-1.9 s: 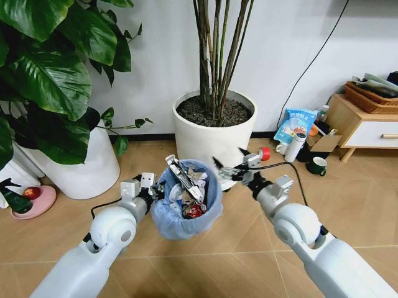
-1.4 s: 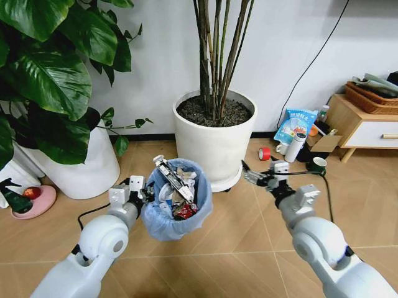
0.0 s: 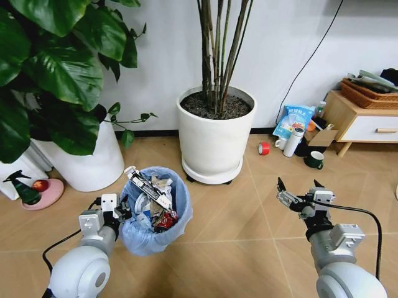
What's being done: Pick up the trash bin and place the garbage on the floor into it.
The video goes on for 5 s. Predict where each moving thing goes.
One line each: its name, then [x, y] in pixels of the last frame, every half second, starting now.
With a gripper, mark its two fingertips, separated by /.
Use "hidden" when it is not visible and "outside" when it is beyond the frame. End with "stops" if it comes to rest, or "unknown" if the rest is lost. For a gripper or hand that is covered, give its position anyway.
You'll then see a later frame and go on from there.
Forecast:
trash bin with blue liner: [155, 210] [157, 212] [157, 212] [158, 212] [158, 212] [159, 212] [159, 213] [160, 215] [161, 219] [165, 225] [162, 222]
robot's left gripper: [127, 197]/[127, 197] [129, 198]/[129, 198] [129, 197]/[129, 197] [129, 198]/[129, 198] [130, 198]/[130, 198] [131, 197]/[131, 197] [130, 197]/[131, 197] [131, 200]/[131, 200] [131, 204]/[131, 204] [137, 209]/[137, 209] [136, 210]/[136, 210]
robot's right gripper: [312, 181]/[281, 179] [313, 182]/[281, 181] [313, 183]/[281, 182] [314, 184]/[282, 182] [314, 185]/[282, 183] [313, 186]/[282, 184] [311, 186]/[280, 185] [312, 187]/[280, 185] [312, 187]/[280, 186] [314, 186]/[282, 184] [319, 187]/[287, 185]

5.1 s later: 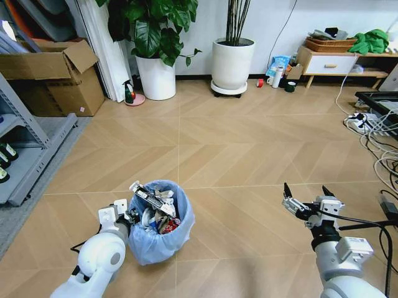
trash bin with blue liner: [161, 222] [155, 225] [152, 227] [150, 228] [149, 229] [147, 230] [147, 230] [147, 230] [142, 230] [136, 230] [138, 225]
robot's left gripper: [134, 210]/[134, 210] [129, 214]/[129, 214] [127, 216]/[127, 216] [124, 217]/[127, 216] [111, 216]/[128, 211] [98, 195]/[126, 190] [101, 192]/[133, 190] [104, 193]/[135, 191] [105, 194]/[136, 192] stops
robot's right gripper: [320, 187]/[288, 185] [325, 185]/[292, 182] [327, 184]/[293, 181] [329, 183]/[295, 180] [332, 181]/[297, 178] [337, 179]/[301, 175] [334, 186]/[301, 182] [329, 188]/[297, 185] stops

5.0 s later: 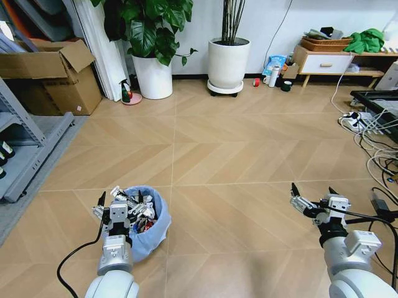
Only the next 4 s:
trash bin with blue liner: [138, 225] [139, 220] [139, 216] [139, 216] [138, 216] [136, 216] stops
robot's left gripper: [108, 194]/[139, 193] [108, 194]/[138, 192] [109, 194]/[139, 192] [109, 193]/[139, 191] [109, 193]/[139, 191] [120, 190]/[149, 189] [133, 181]/[160, 184] [119, 183]/[149, 186] [119, 184]/[148, 186]
robot's right gripper: [327, 188]/[295, 185] [327, 188]/[295, 185] [329, 188]/[296, 185] [327, 189]/[295, 186] [328, 189]/[296, 186] [330, 186]/[297, 183] [328, 175]/[295, 174] [326, 167]/[292, 167] [326, 168]/[292, 168]

